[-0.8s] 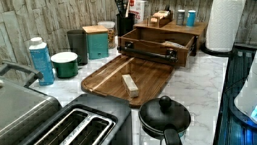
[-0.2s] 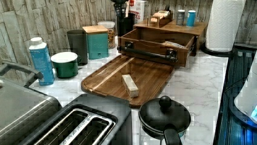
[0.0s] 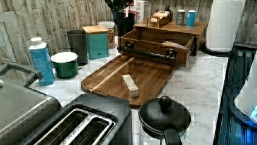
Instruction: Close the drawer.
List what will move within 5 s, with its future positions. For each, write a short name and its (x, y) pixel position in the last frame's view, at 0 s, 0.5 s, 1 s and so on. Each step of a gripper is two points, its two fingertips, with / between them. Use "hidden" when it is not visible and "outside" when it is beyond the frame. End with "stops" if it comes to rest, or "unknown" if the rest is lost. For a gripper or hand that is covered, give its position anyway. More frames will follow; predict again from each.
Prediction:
wooden drawer with black bar handle: (157, 46) (157, 46) (157, 46) (157, 46) (157, 46) (161, 43) (166, 38) (169, 36) stops
black robot gripper: (120, 26)/(122, 25) (122, 39)/(124, 39) (124, 54)/(126, 54) (130, 61)/(133, 61) (134, 62)/(136, 61) (141, 55)/(144, 54) (150, 48)/(152, 47) (153, 45)/(155, 44) stops

